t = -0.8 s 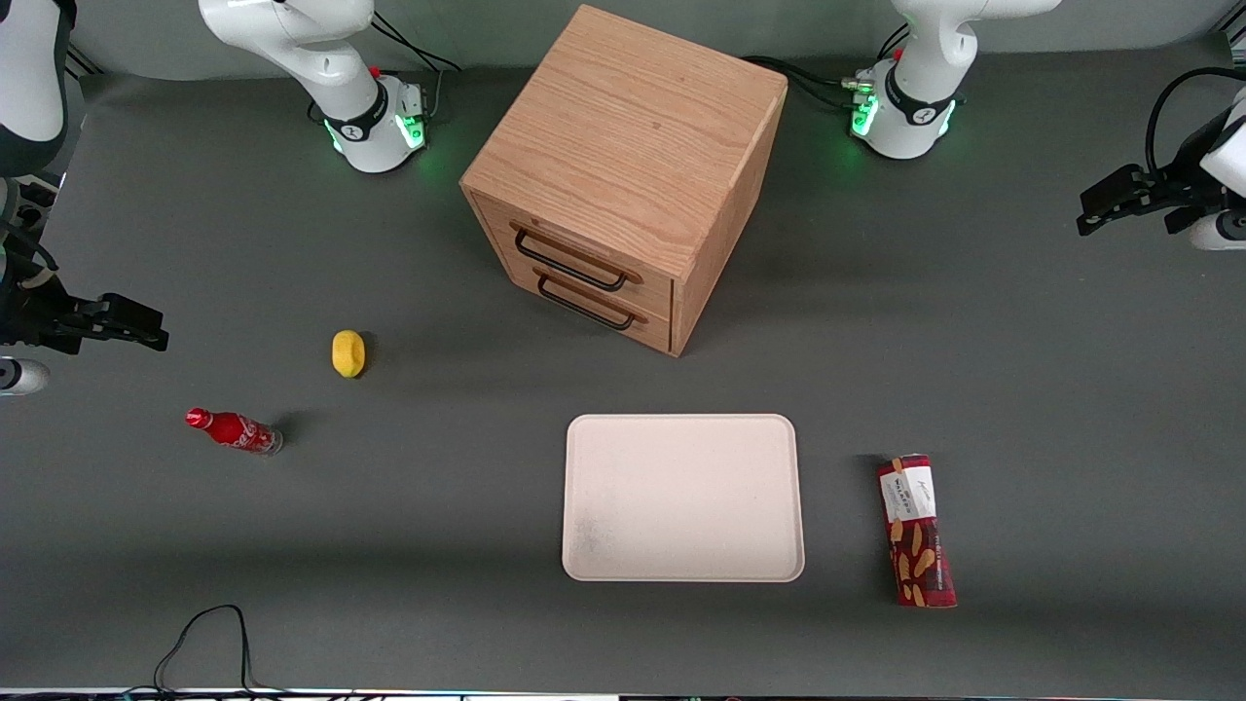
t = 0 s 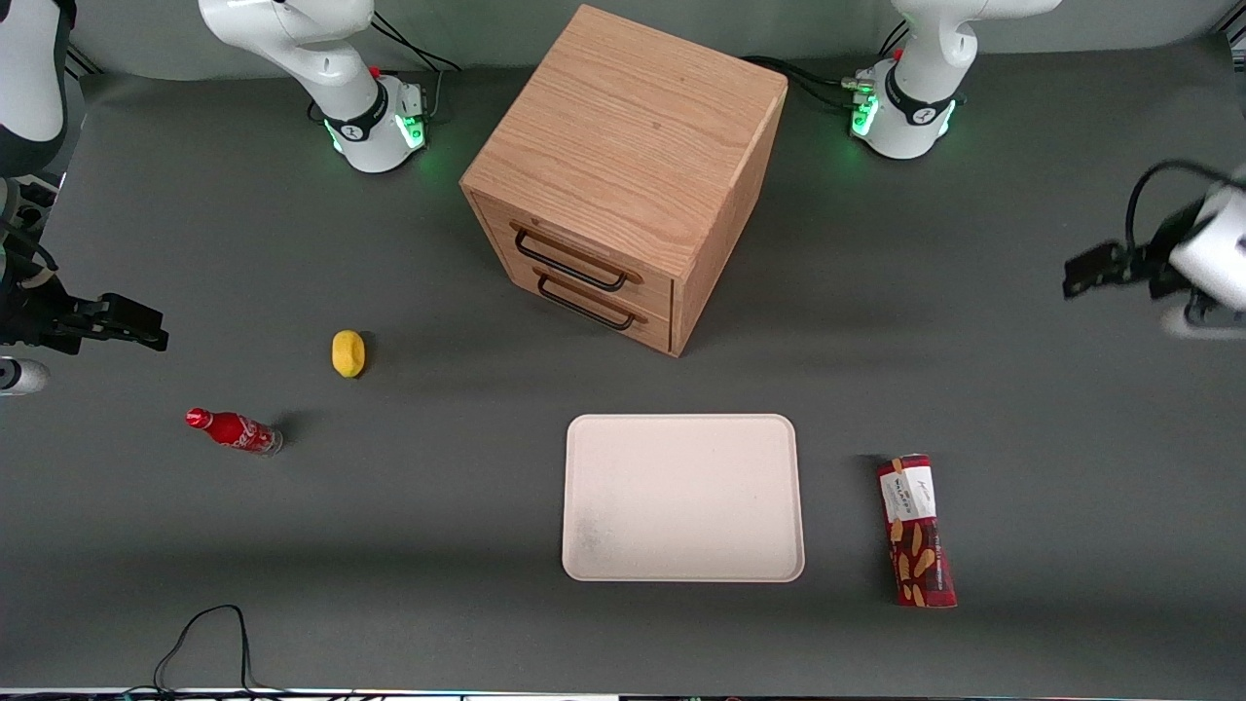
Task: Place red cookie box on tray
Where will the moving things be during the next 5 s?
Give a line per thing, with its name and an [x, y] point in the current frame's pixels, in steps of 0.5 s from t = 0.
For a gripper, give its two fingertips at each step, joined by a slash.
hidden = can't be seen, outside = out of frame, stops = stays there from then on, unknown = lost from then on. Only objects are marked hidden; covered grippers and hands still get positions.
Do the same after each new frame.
red cookie box: [917, 530] [917, 530] [917, 530] [922, 528] [927, 526] [956, 513] [891, 496] [802, 499] [780, 493] [771, 483] [771, 483]
gripper: [1066, 297]/[1146, 297] [983, 450]/[1057, 457] [909, 515]/[969, 515] [890, 535]/[934, 534] [911, 531]/[915, 531] [955, 516]/[960, 516] [895, 499]/[900, 499] [788, 507]/[792, 507] [769, 493]/[773, 493] [760, 499]/[793, 500] [828, 493]/[890, 489]

